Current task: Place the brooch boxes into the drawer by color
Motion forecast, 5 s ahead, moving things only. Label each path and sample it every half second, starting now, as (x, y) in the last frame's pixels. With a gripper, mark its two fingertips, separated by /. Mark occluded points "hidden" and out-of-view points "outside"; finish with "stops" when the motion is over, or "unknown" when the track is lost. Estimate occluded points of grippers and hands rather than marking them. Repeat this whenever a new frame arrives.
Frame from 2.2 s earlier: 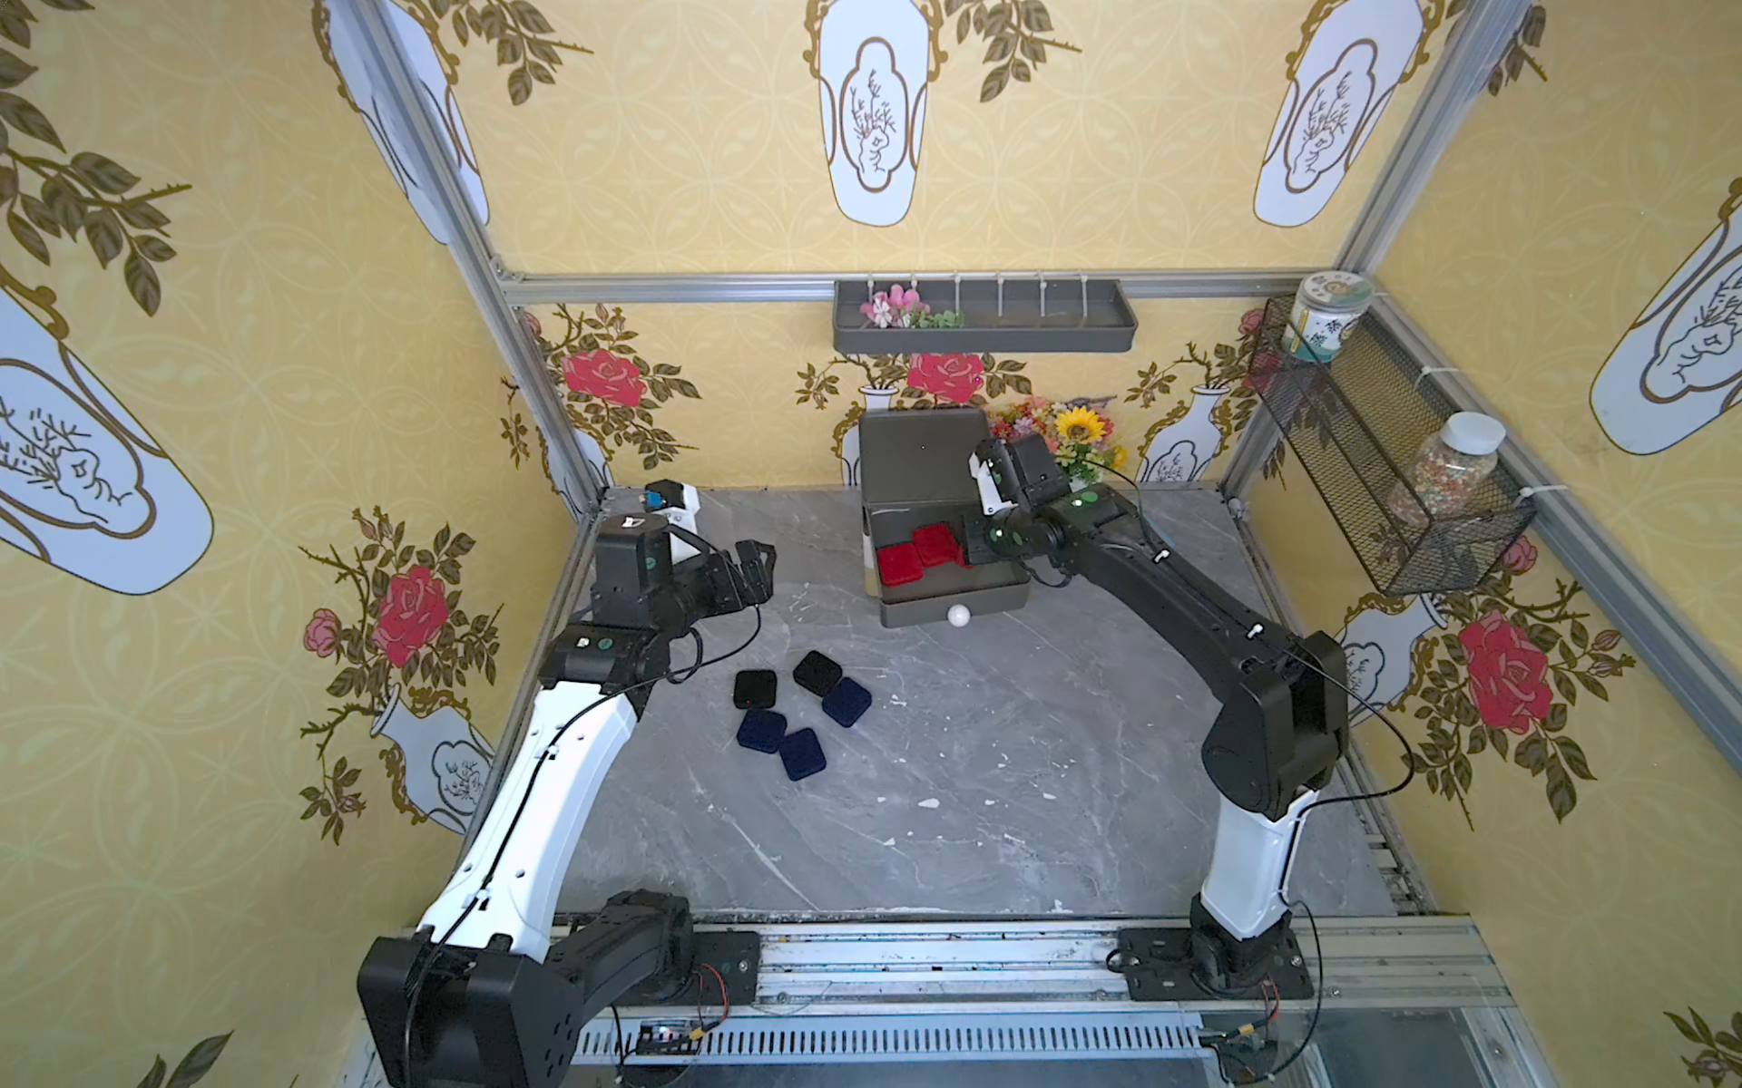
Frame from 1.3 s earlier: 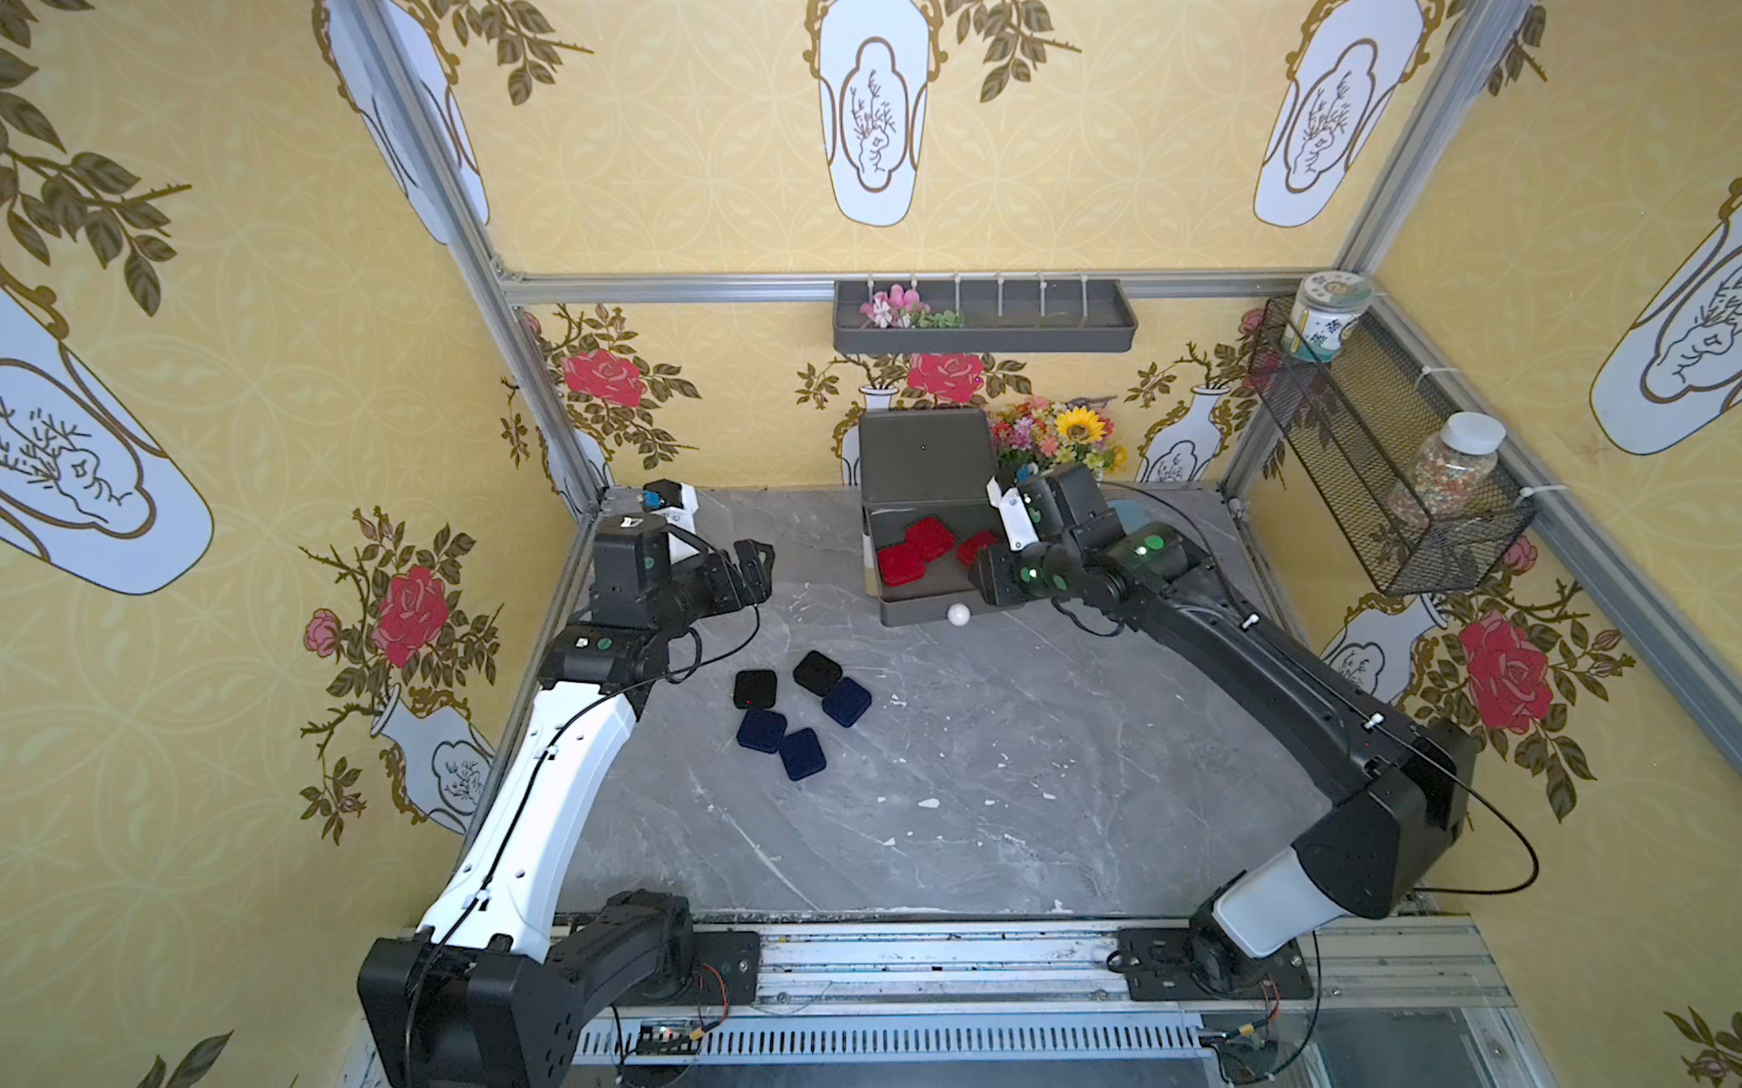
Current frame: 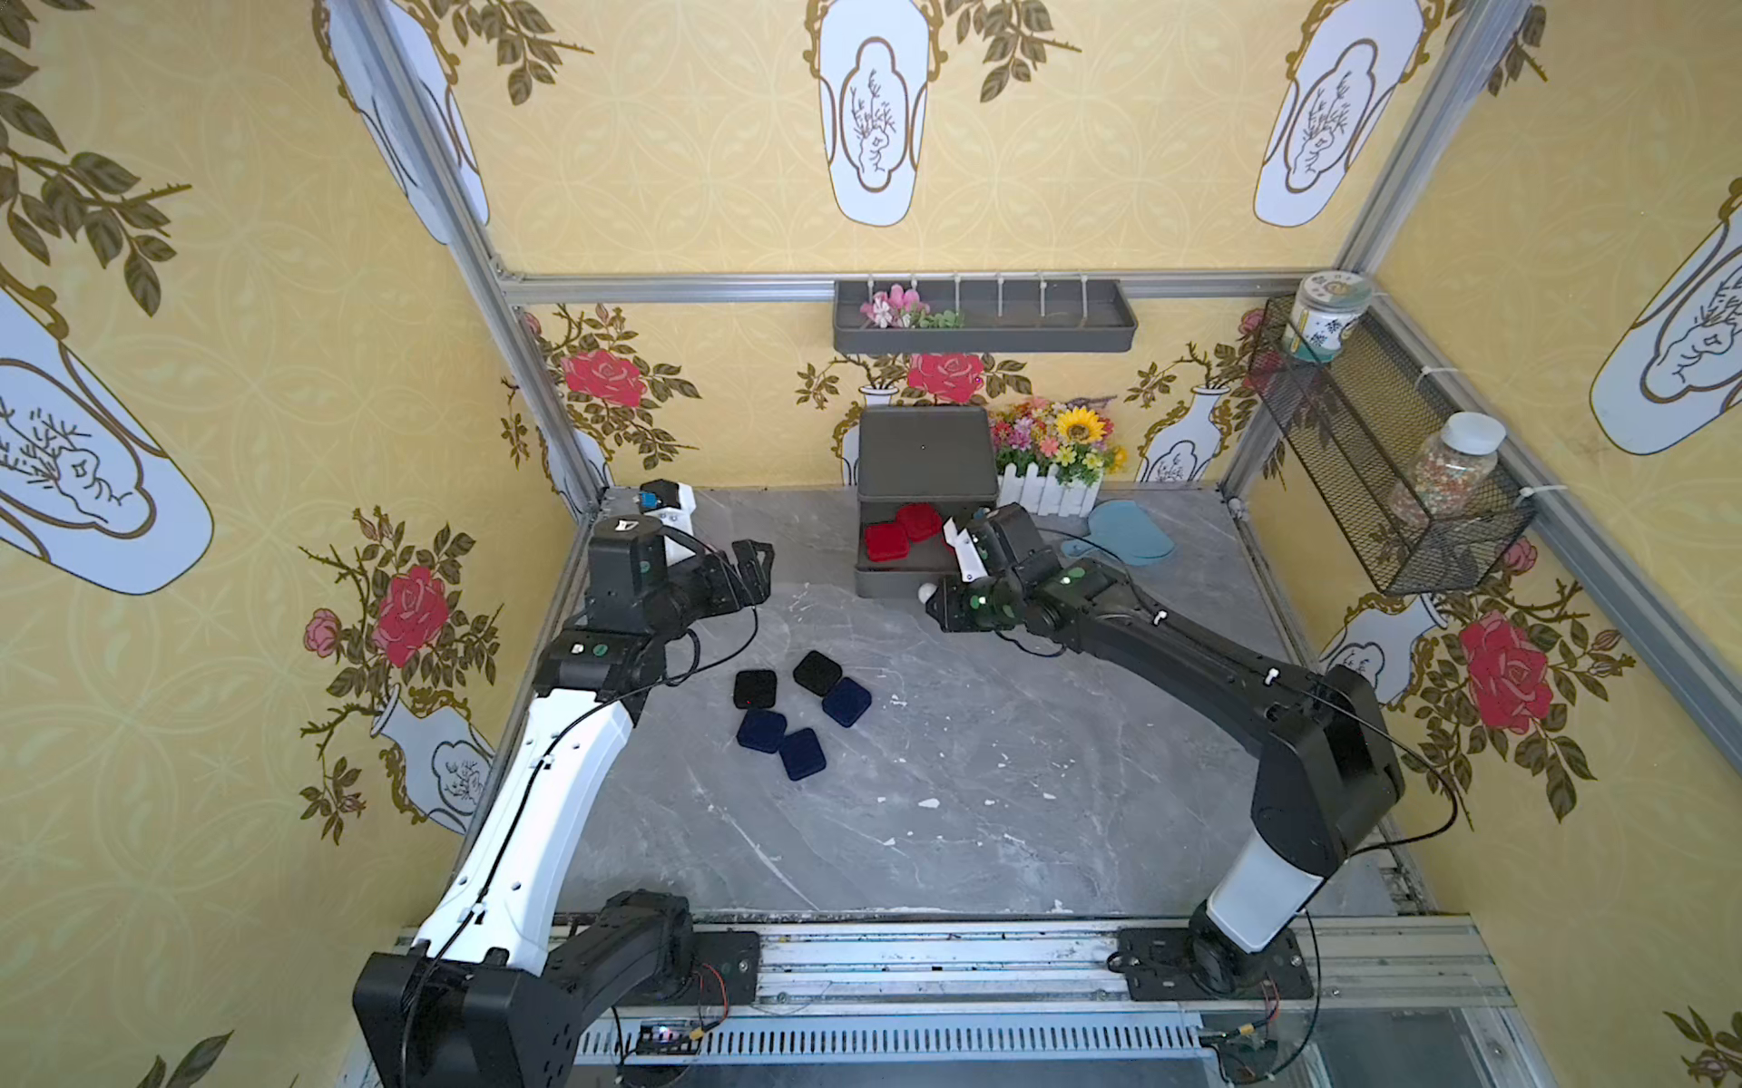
gray drawer with white knob: (928, 544) (923, 517) (923, 498) stops
robot's right gripper: (929, 606)/(939, 606) (925, 566)/(937, 566) (928, 538)/(942, 538) (930, 537)/(948, 537) (966, 538)/(968, 538) (971, 523)/(972, 523) (966, 523)/(968, 524) (958, 569)/(984, 577) (939, 562)/(953, 579) (924, 563)/(938, 580) (922, 549)/(935, 567)

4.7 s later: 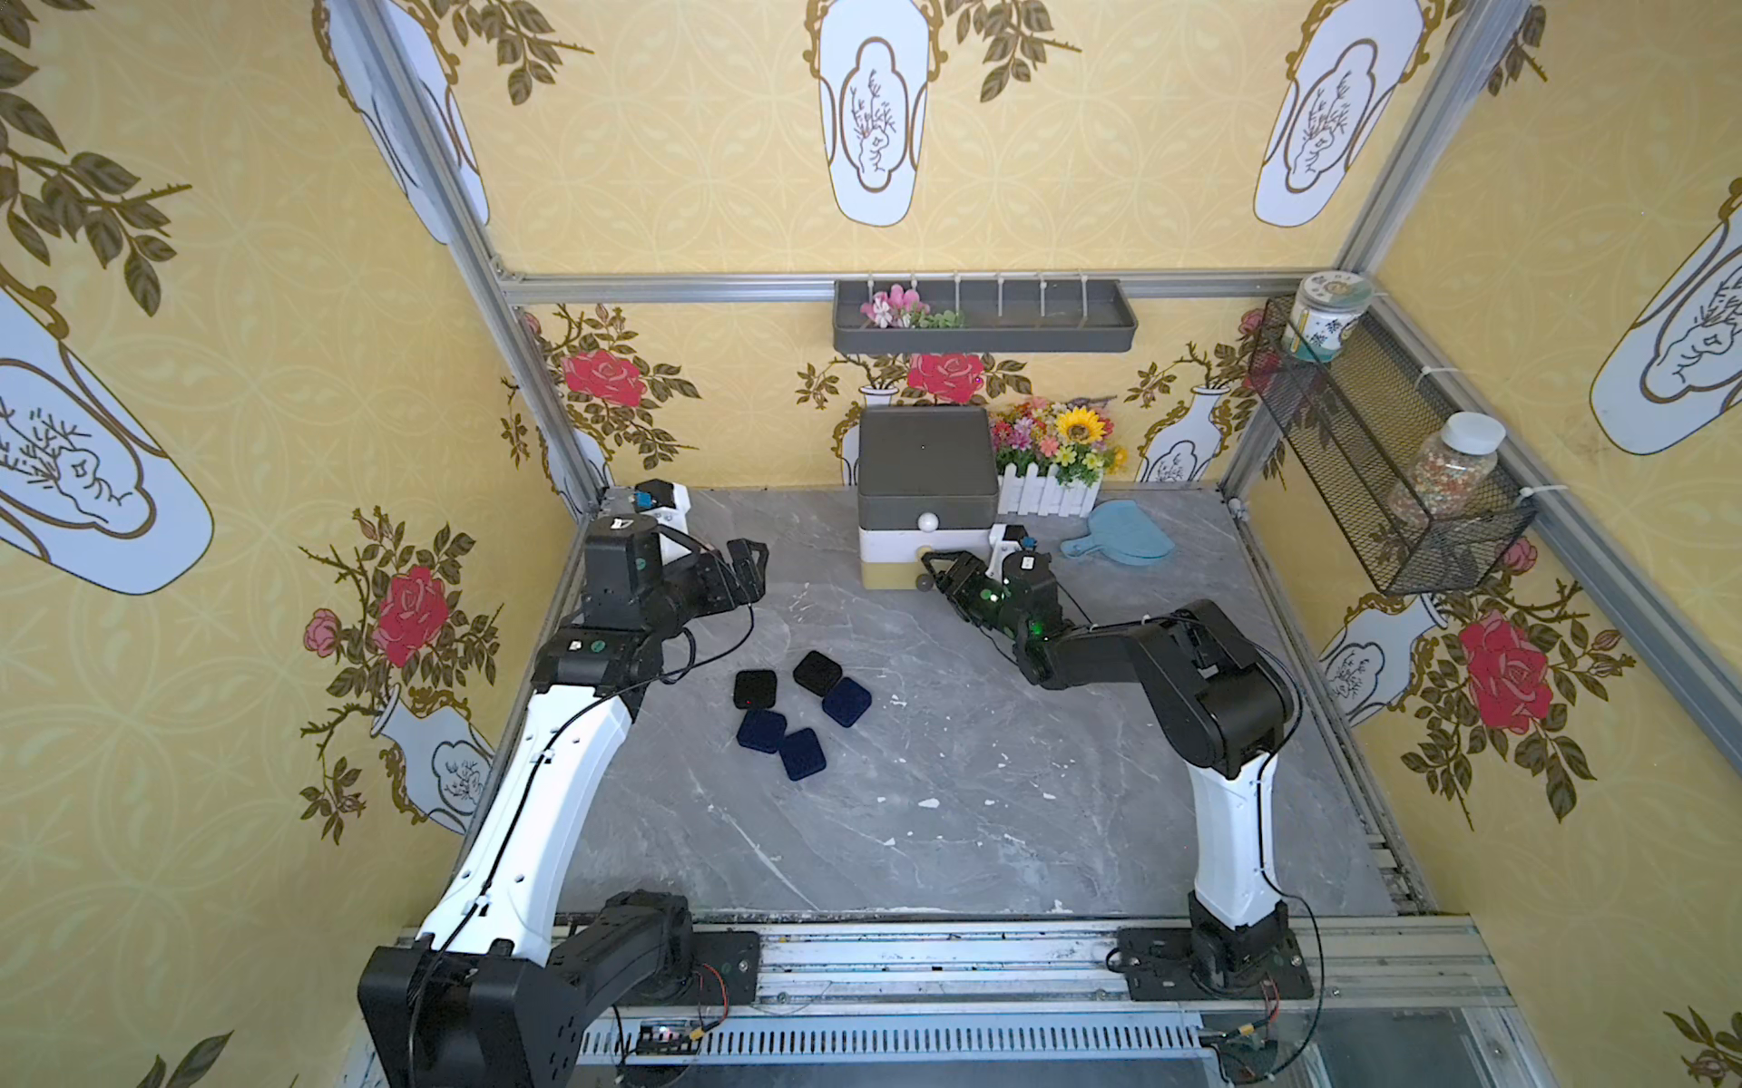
white drawer with yellow knob: (923, 528) (923, 528) (923, 528) (923, 528) (923, 530) (923, 543) (923, 560) (923, 576) stops
robot's left gripper: (699, 564)/(765, 549) (697, 564)/(763, 549) (695, 563)/(761, 548) (691, 562)/(757, 547) (689, 562)/(755, 547) (689, 562)/(755, 546) (689, 564)/(755, 548) (689, 564)/(755, 548) (689, 565)/(755, 548) (696, 590)/(759, 567) (704, 668)/(765, 639)
robot's right gripper: (925, 557)/(938, 574) (921, 553)/(932, 571) (922, 552)/(932, 569) (922, 540)/(931, 557) (924, 548)/(929, 558) (928, 573)/(934, 583) (924, 600)/(930, 609) (922, 624)/(928, 632) (915, 613)/(929, 631) (935, 614)/(959, 632) (964, 649)/(1003, 661)

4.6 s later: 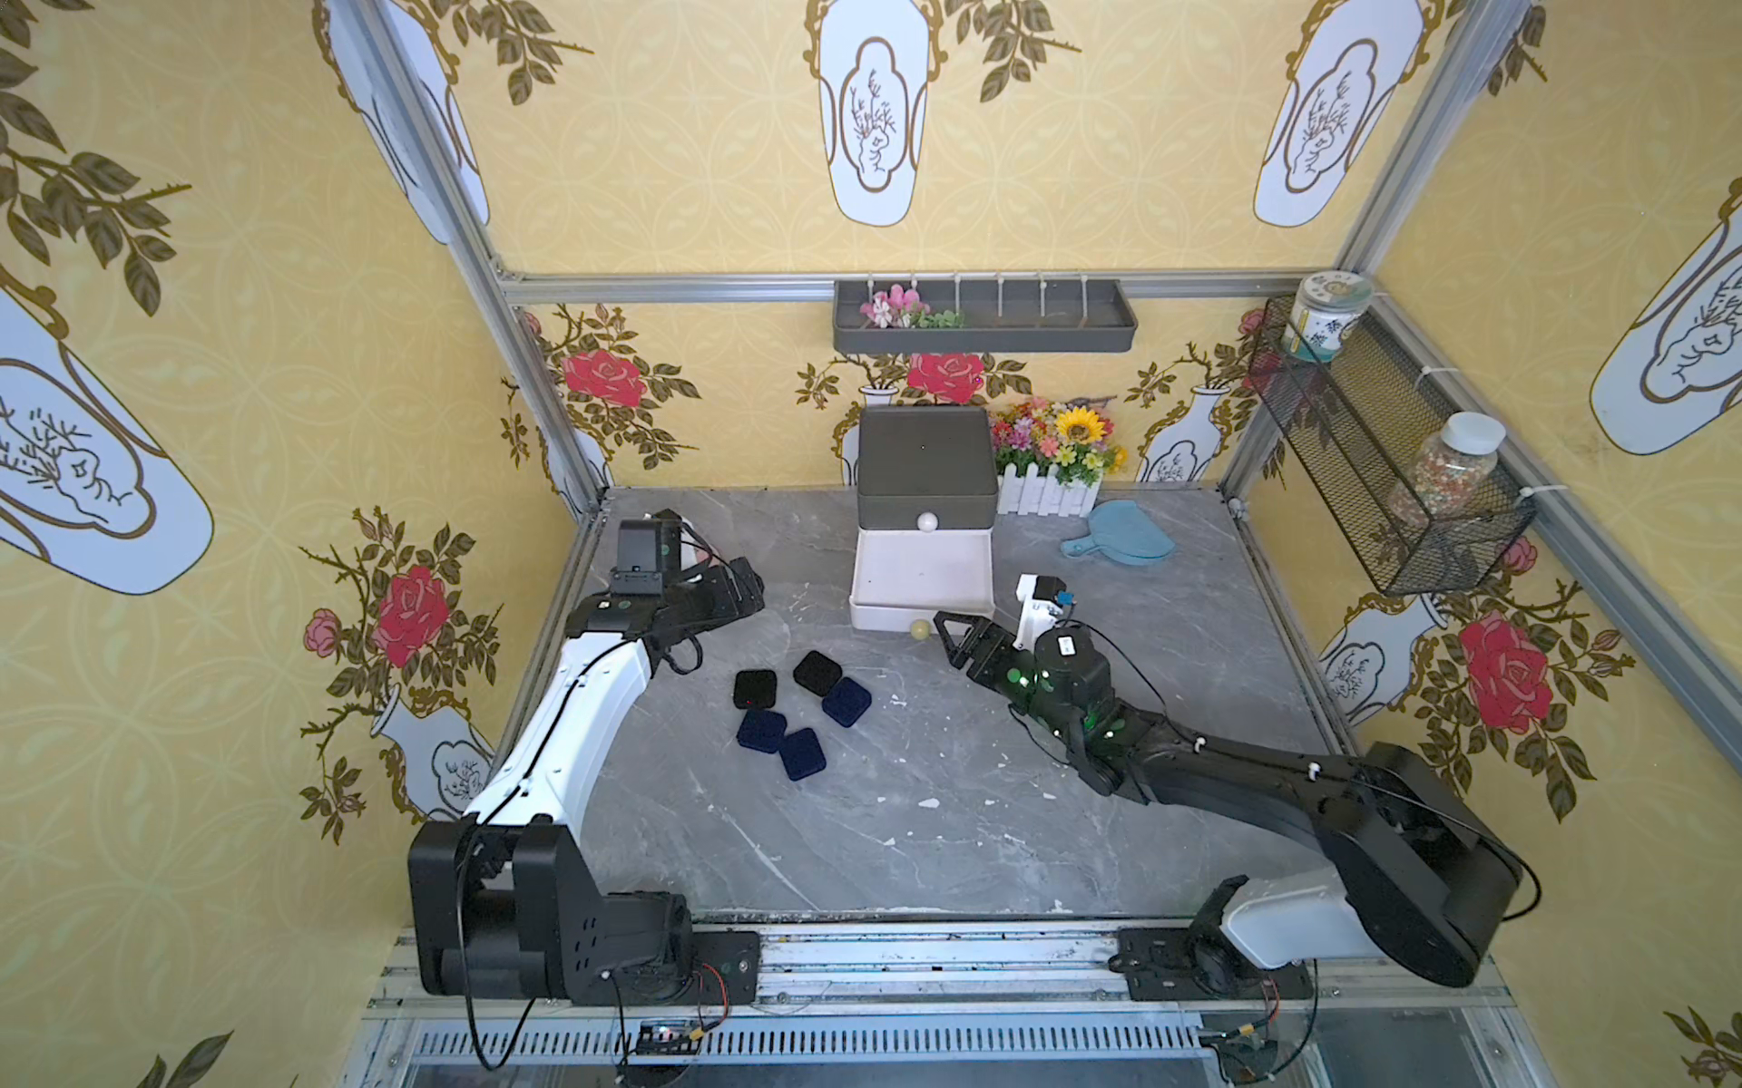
black brooch box: (754, 688) (754, 688) (754, 688) (754, 688) (751, 687) (755, 679) (779, 665) (800, 647) (863, 639) stops
robot's left gripper: (699, 609)/(760, 583) (710, 677)/(771, 649) (721, 698)/(780, 673) (726, 712)/(781, 692) (725, 712)/(774, 694) (728, 710)/(768, 697) (731, 693)/(772, 681) (778, 645)/(823, 648) (835, 653)/(875, 673) stops
robot's right gripper: (938, 616)/(966, 632) (966, 657)/(1006, 668) (967, 663)/(1007, 674) (971, 670)/(1011, 683) (972, 676)/(1013, 689) (971, 674)/(1012, 687) (972, 669)/(1014, 682) (948, 610)/(983, 616) (884, 632)/(919, 630) (849, 646)/(876, 642) (853, 648)/(864, 646)

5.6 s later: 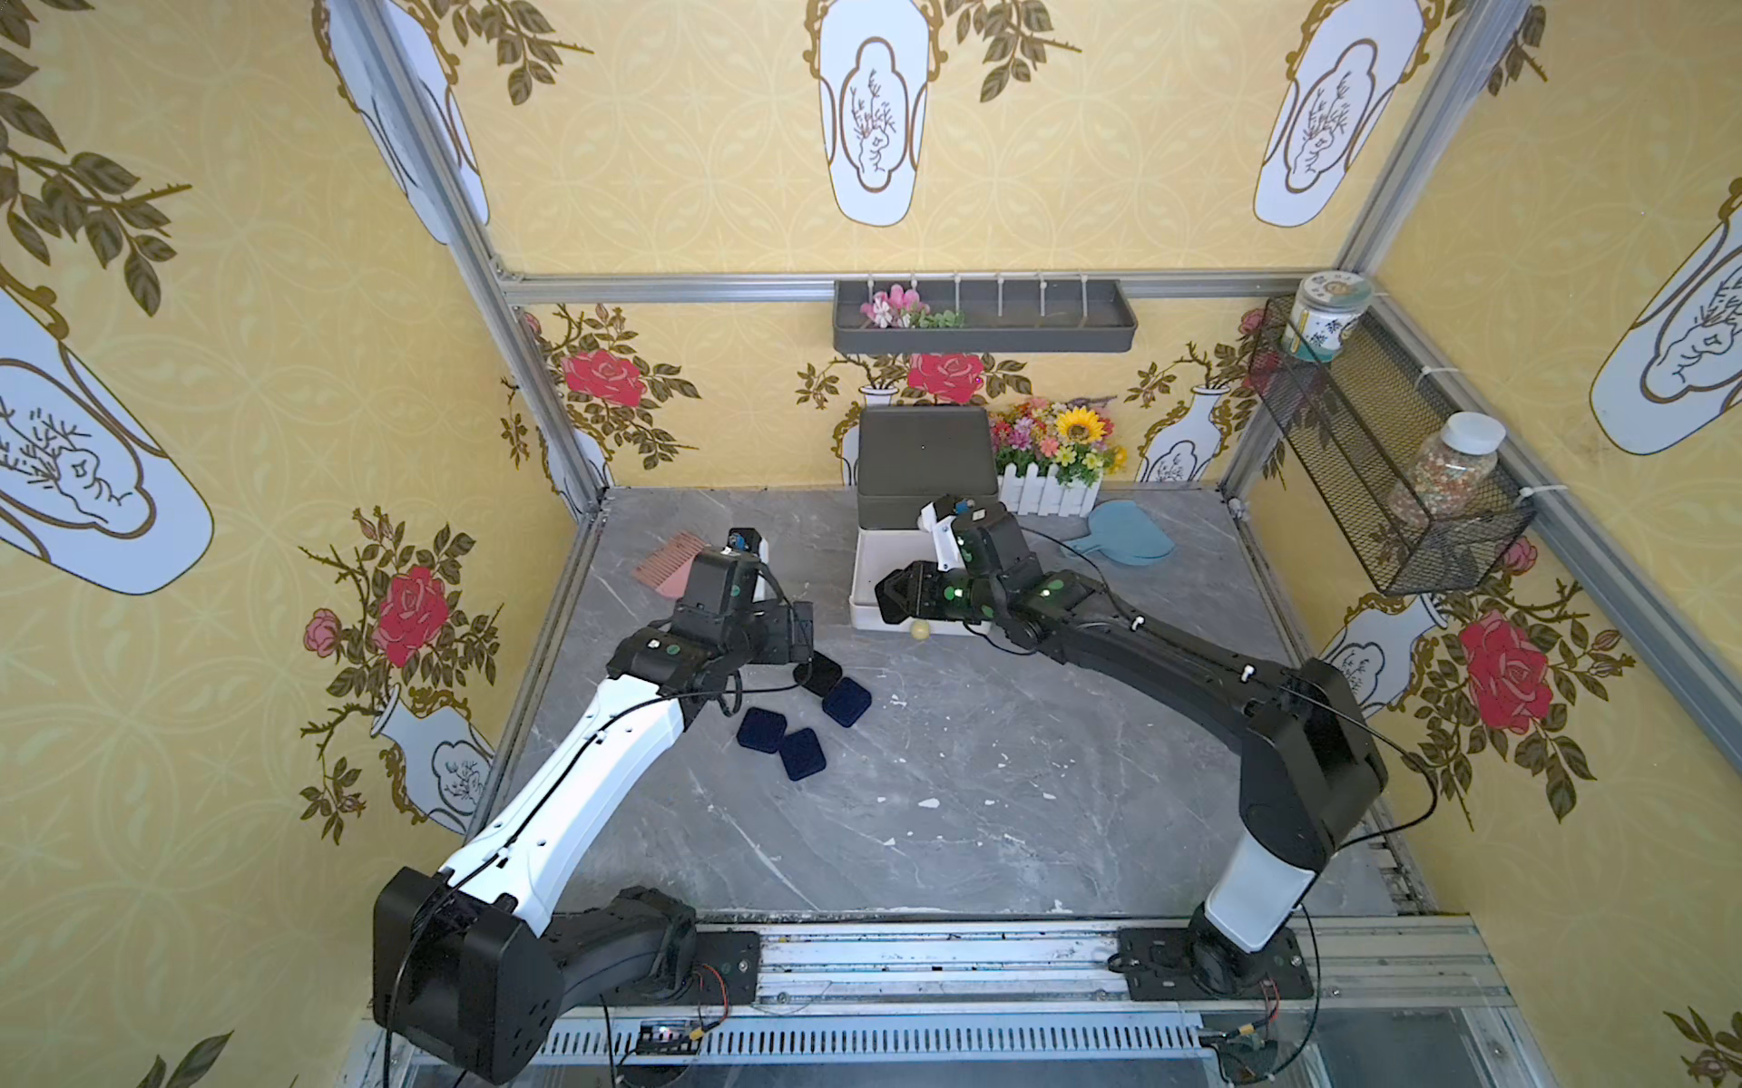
robot's left gripper: (741, 619)/(813, 621) (704, 622)/(775, 613) (703, 620)/(773, 610) (706, 622)/(775, 612) (726, 644)/(792, 631) (775, 680)/(835, 655) (780, 686)/(835, 654) (786, 683)/(828, 658) stops
robot's right gripper: (886, 588)/(899, 589) (870, 560)/(883, 563) (870, 569)/(883, 572) (874, 559)/(908, 565) (887, 540)/(928, 545) (910, 561)/(953, 564) (939, 567)/(983, 571) (954, 570)/(996, 576) stops

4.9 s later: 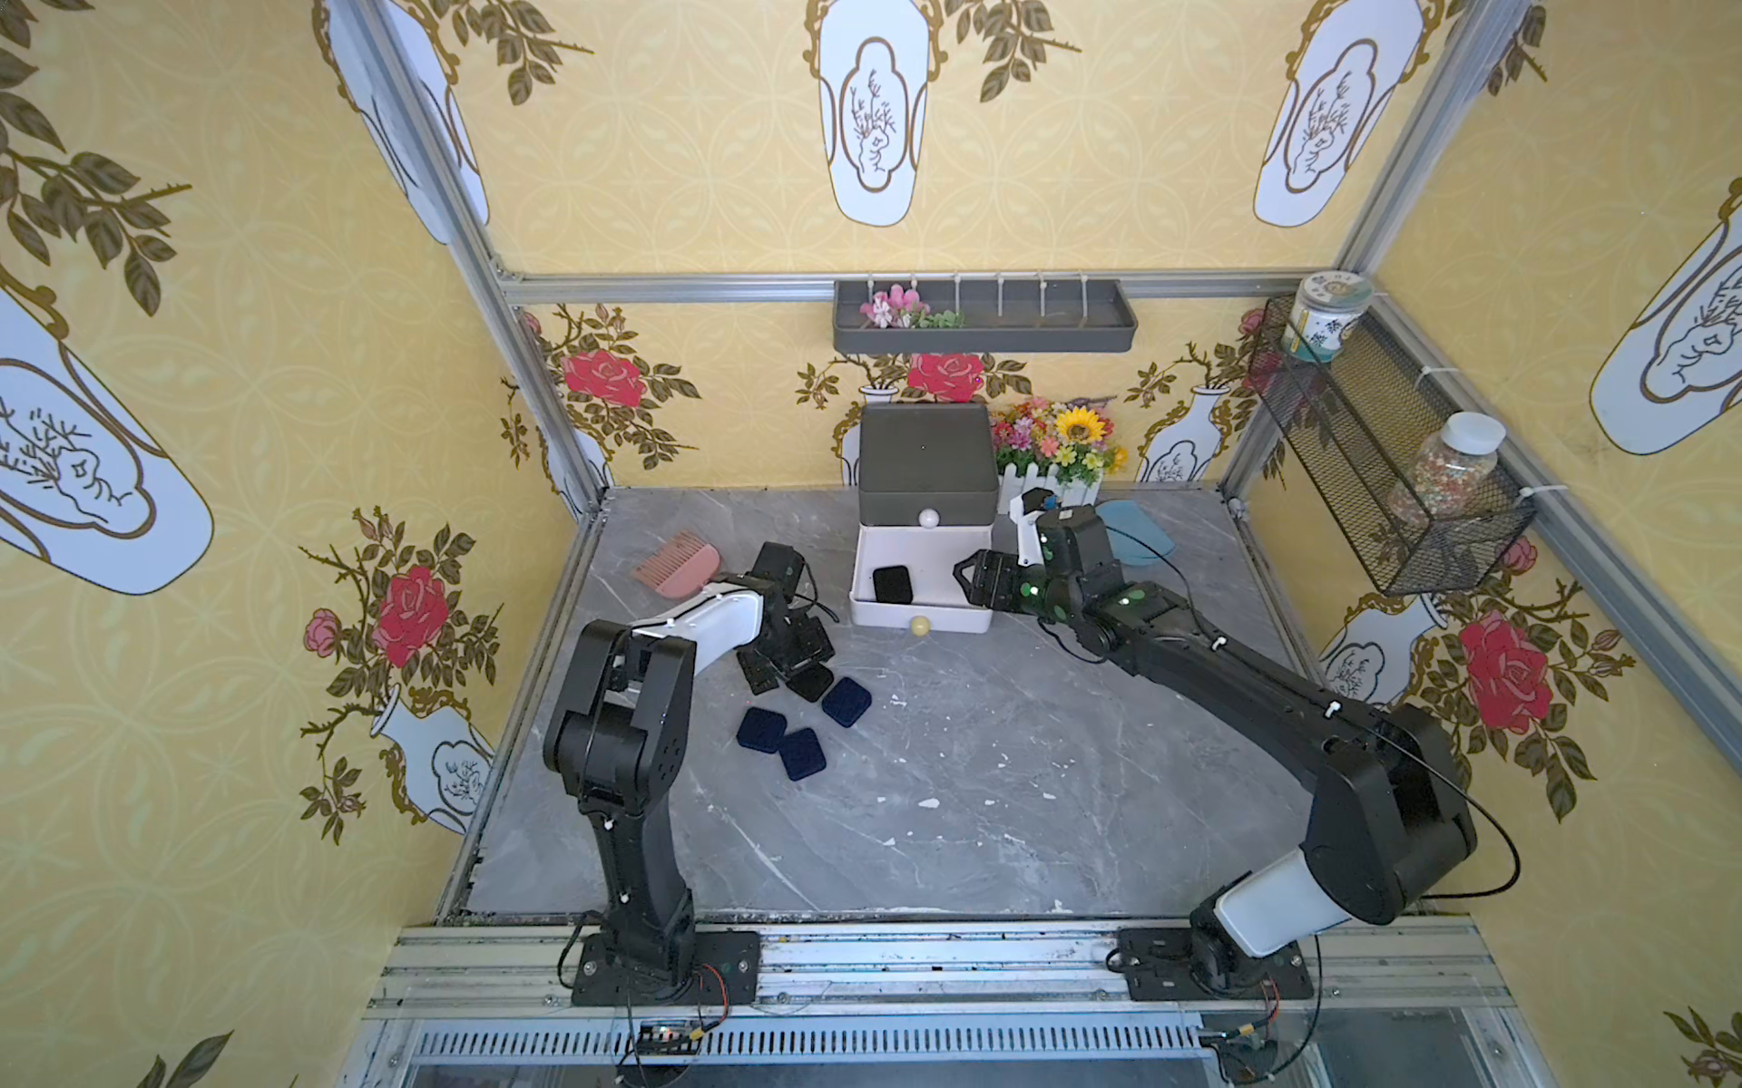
black brooch box: (808, 680) (805, 671) (811, 649) (832, 624) (836, 626) (842, 628) (896, 577) (945, 560) (936, 568) (942, 577) (942, 585)
robot's left gripper: (779, 684)/(826, 660) (785, 683)/(820, 664) (773, 635)/(810, 616) (801, 616)/(838, 598) (805, 618)/(842, 600) (801, 623)/(846, 601) (768, 617)/(830, 587) (712, 634)/(780, 609) stops
robot's right gripper: (956, 570)/(999, 577) (958, 574)/(1001, 581) (934, 598)/(977, 601) (843, 650)/(876, 645) (819, 635)/(850, 632) (818, 627)/(829, 626) (886, 585)/(898, 586) (935, 566)/(949, 569) (925, 572)/(939, 575) (920, 571)/(949, 578) (928, 556)/(967, 561)

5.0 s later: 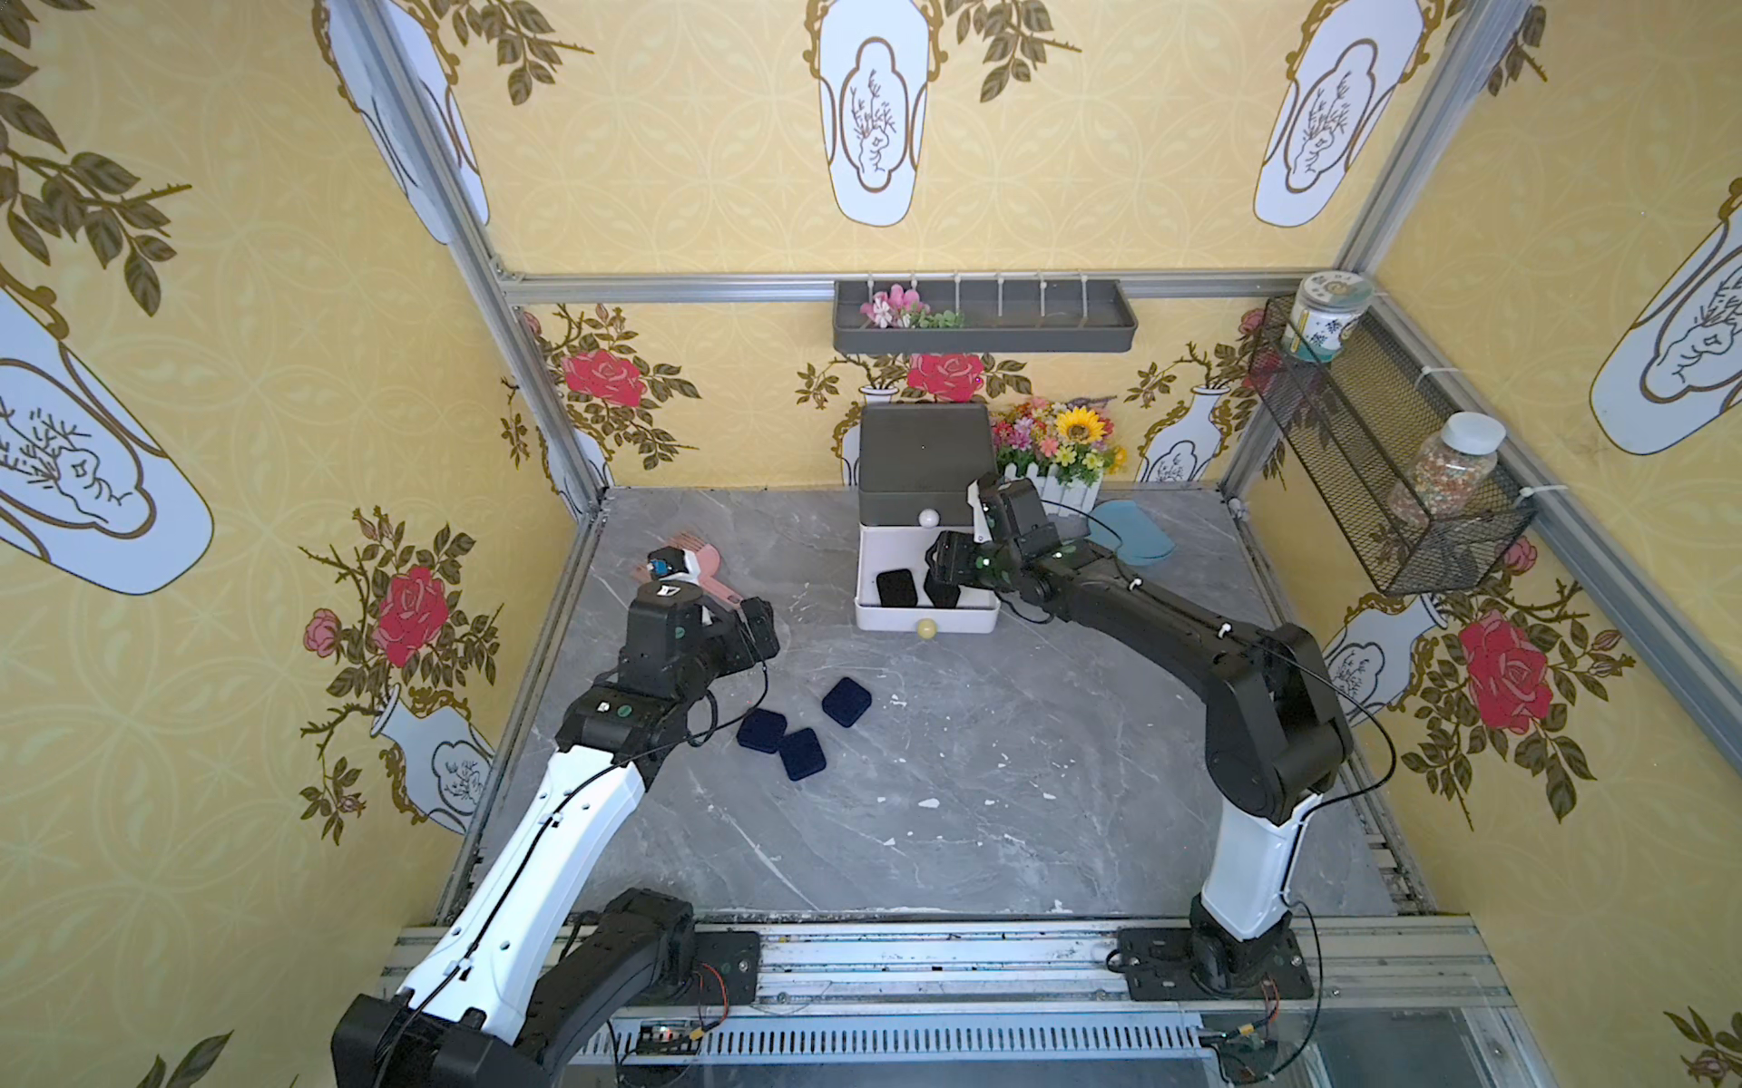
white drawer with yellow knob: (925, 579) (925, 579) (925, 579) (925, 579) (925, 579) (926, 578) (928, 566) (926, 545) (927, 531) stops
black brooch box: (896, 588) (896, 588) (896, 588) (896, 588) (896, 588) (896, 586) (898, 573) (898, 550) (900, 533) stops
black brooch box: (942, 585) (942, 587) (939, 589) (936, 590) (936, 590) (937, 589) (939, 576) (937, 553) (938, 536) stops
robot's left gripper: (700, 629)/(769, 608) (701, 630)/(770, 609) (699, 629)/(768, 607) (697, 632)/(766, 610) (695, 623)/(761, 600) (698, 622)/(763, 600) (689, 614)/(759, 598) (665, 589)/(745, 588) stops
robot's right gripper: (927, 556)/(966, 562) (927, 576)/(929, 576) (950, 572)/(952, 572) (947, 565)/(971, 565) (939, 634)/(974, 641) (919, 622)/(942, 630) (922, 605)/(938, 612) (919, 576)/(934, 584) (921, 552)/(936, 560) (938, 551)/(961, 563) (977, 558)/(980, 561)

